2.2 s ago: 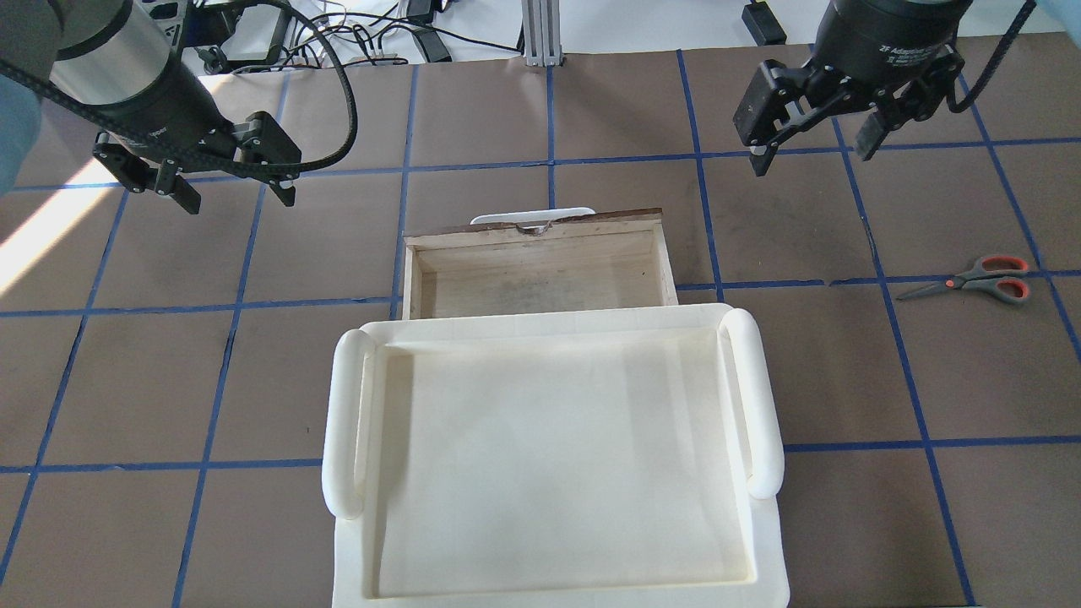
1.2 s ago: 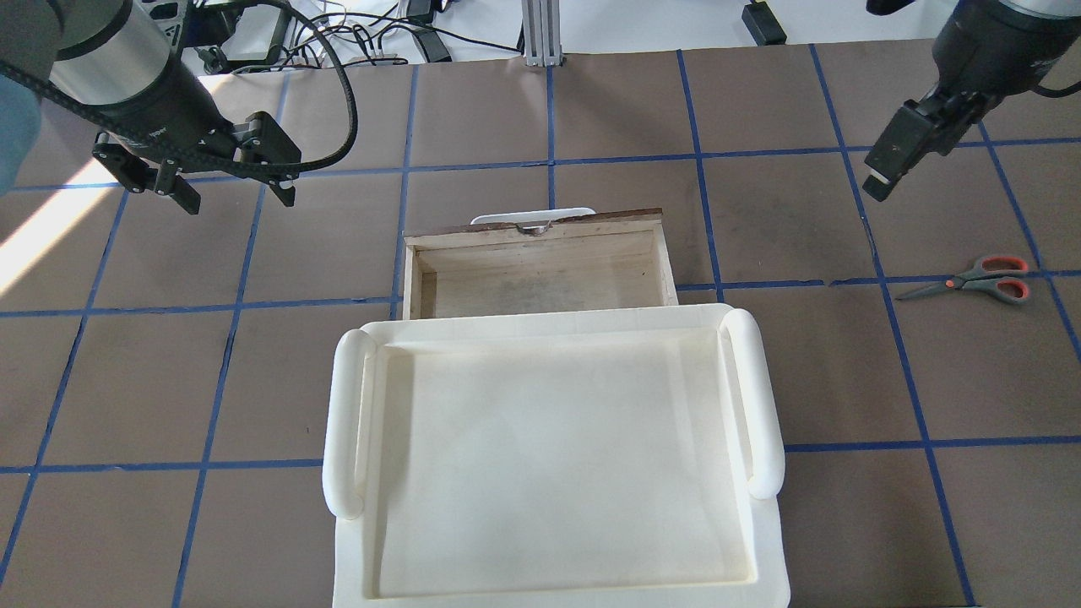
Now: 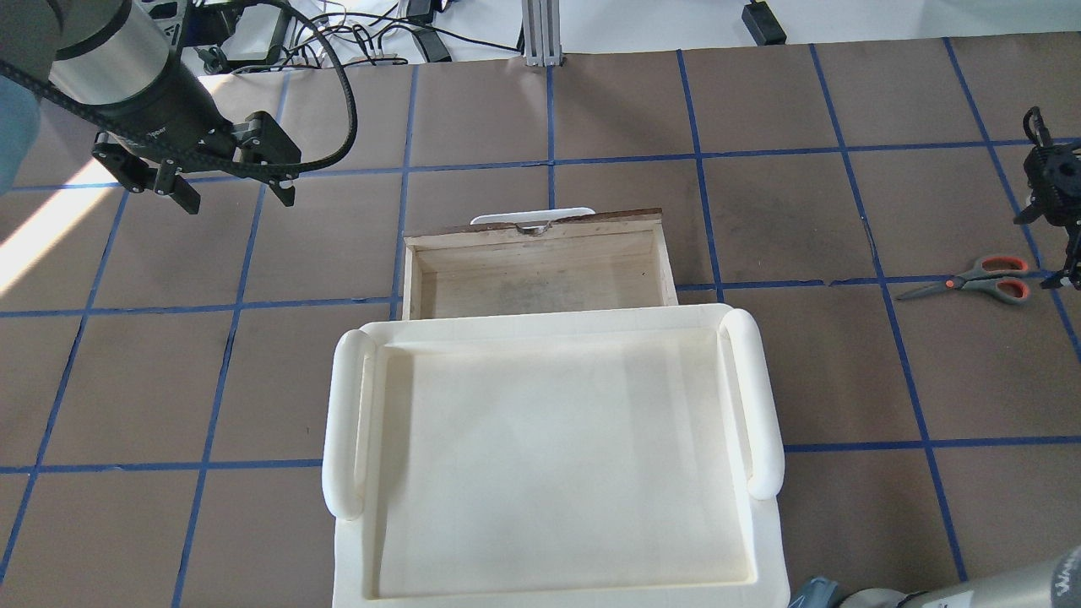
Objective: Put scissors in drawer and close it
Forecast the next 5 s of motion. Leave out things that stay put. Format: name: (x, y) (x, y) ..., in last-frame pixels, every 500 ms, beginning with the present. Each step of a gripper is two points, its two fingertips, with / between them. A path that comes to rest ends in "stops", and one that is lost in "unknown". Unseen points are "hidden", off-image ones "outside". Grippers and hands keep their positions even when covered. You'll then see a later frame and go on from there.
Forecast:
scissors with orange-gray handles: (976, 282) (976, 282) (976, 282) (976, 282) (976, 282) (976, 282) (978, 282) (983, 282) (1011, 249) (1017, 178) (924, 143)
robot's right gripper: (1058, 279)/(1033, 218) (1023, 297)/(995, 240) (1010, 304)/(984, 248) (1001, 299)/(977, 245) (996, 302)/(972, 249) (989, 299)/(972, 261) (988, 298)/(973, 265) (988, 287)/(980, 268) (1014, 263)/(1005, 244) (1036, 179)/(1025, 159) (937, 145)/(927, 122)

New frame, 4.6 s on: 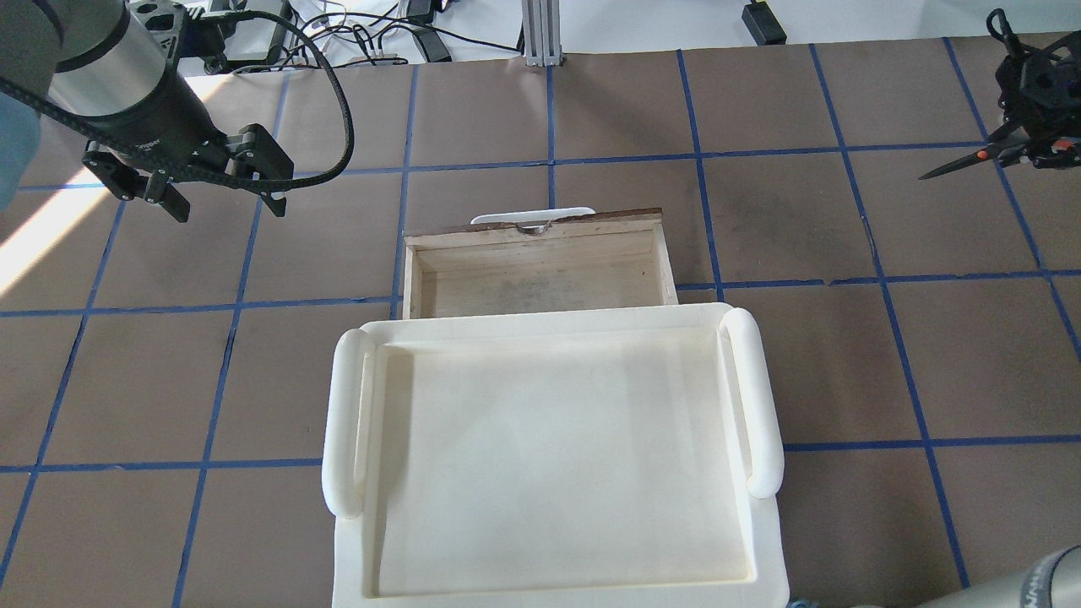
scissors with orange-gray handles: (1010, 152) (889, 140) (710, 169) (625, 208) (563, 249) (542, 274) (543, 291) (544, 299) (542, 302) stops
robot's right gripper: (1016, 157)/(1005, 136) (893, 147)/(885, 123) (708, 179)/(703, 154) (586, 239)/(581, 215) (548, 270)/(545, 247) (545, 285)/(544, 263) (549, 304)/(549, 282) (551, 314)/(551, 292) (548, 315)/(547, 293) (541, 319)/(540, 297) (541, 321)/(540, 300)

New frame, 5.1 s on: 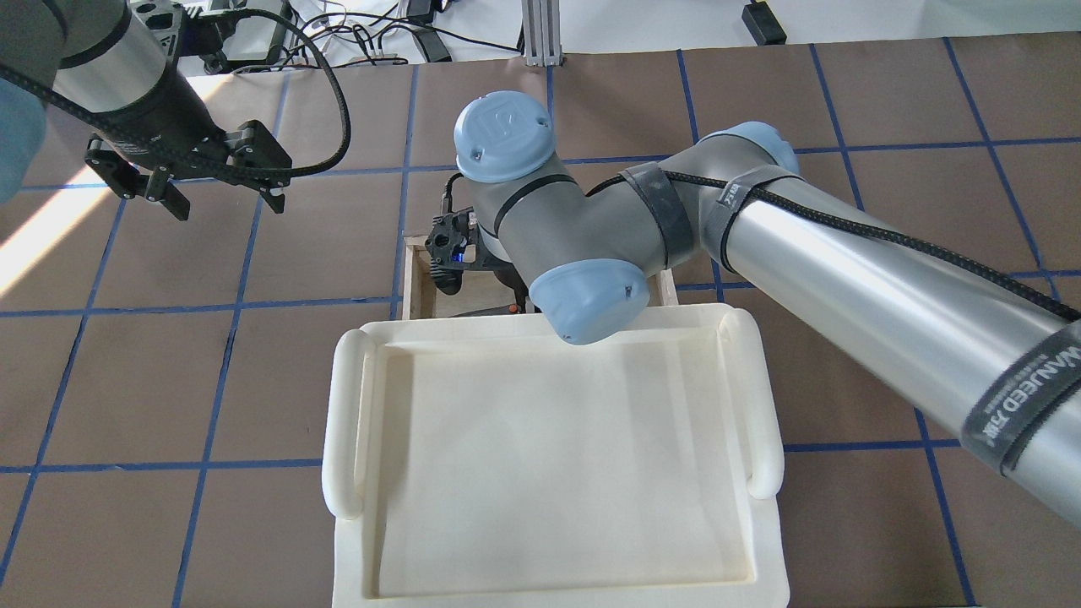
robot's left gripper: (193, 214)/(280, 205) (192, 219)/(280, 210) (191, 221)/(278, 212) (188, 224)/(276, 214) (186, 225)/(275, 216) (189, 224)/(277, 215) (189, 221)/(277, 212) (209, 201)/(292, 189) (269, 147)/(345, 131) (379, 146)/(445, 129) (448, 181)/(509, 167)
robot's right gripper: (541, 322)/(540, 300) (541, 323)/(540, 301) (539, 325)/(538, 293) (537, 320)/(537, 268) (580, 281)/(585, 210) (649, 237)/(686, 167) (725, 203)/(804, 159) (752, 160)/(849, 143) stops

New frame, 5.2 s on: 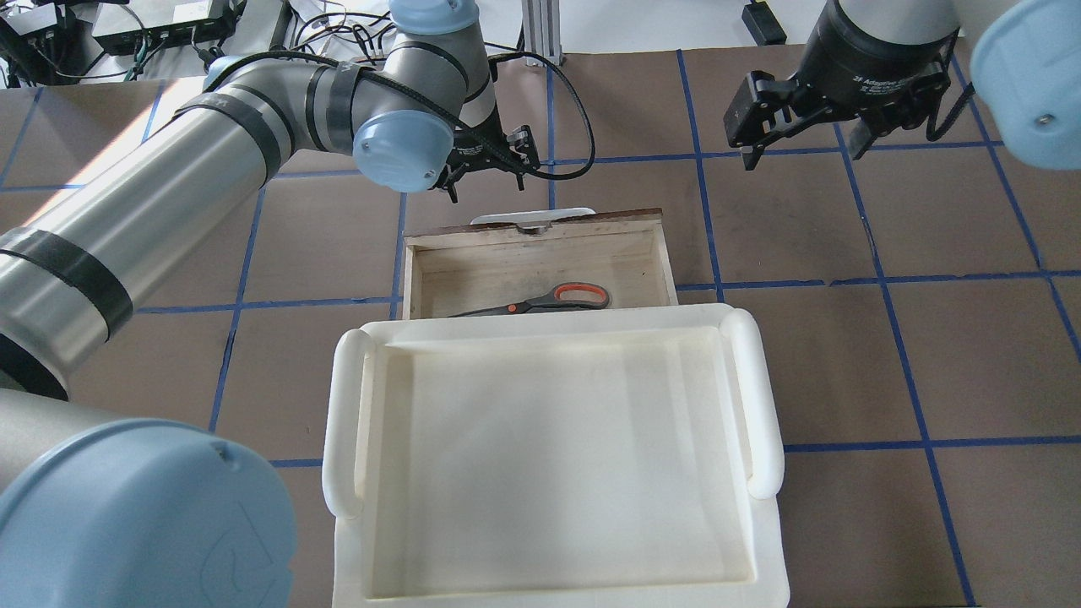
wooden drawer with white handle: (539, 277) (539, 277) (539, 283) (539, 290) (539, 299) (539, 310) (540, 326) (542, 344) (543, 365) (544, 381) hidden
robot's left gripper: (460, 194)/(521, 180) (476, 219)/(537, 209) (472, 232)/(534, 222) (473, 236)/(536, 224) (469, 247)/(533, 233) (465, 257)/(530, 242) (463, 274)/(529, 261) (467, 292)/(534, 279) (467, 313)/(536, 302) (470, 324)/(539, 316) (468, 335)/(538, 328)
robot's right gripper: (752, 160)/(850, 150) (750, 167)/(847, 157) (749, 167)/(846, 157) (750, 162)/(847, 152) (746, 165)/(842, 155) (741, 164)/(835, 154) (736, 161)/(828, 151) stops

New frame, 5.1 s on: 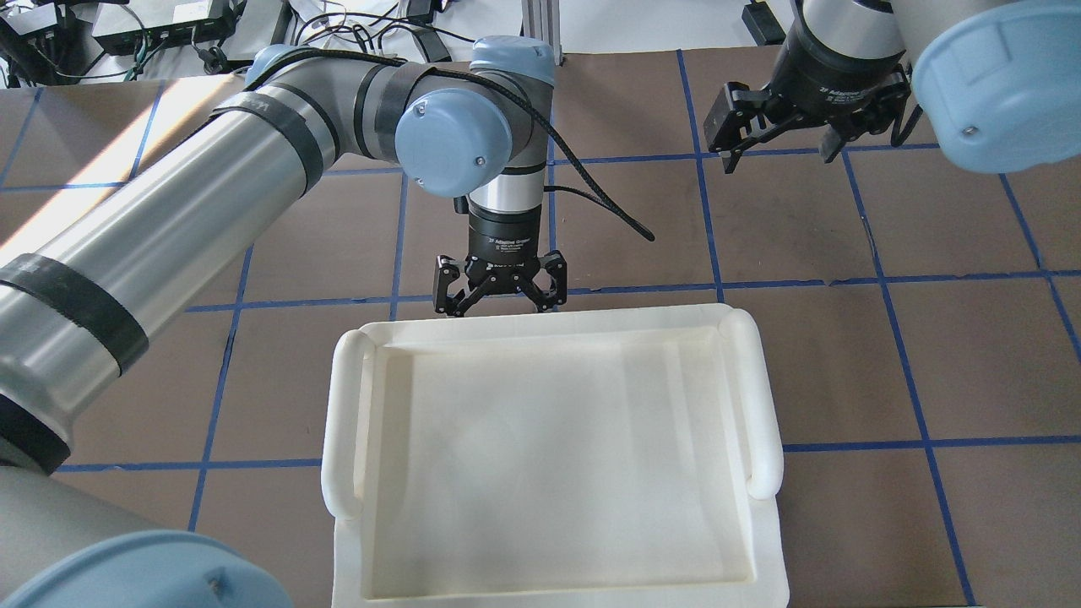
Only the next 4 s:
robot's left gripper: (467, 336)/(538, 329) (466, 337)/(538, 330) (455, 254)/(525, 239) (351, 148)/(424, 129) (250, 105)/(328, 85) (212, 132)/(294, 116) (205, 160)/(290, 145) (205, 169)/(291, 153) (207, 172)/(292, 156)

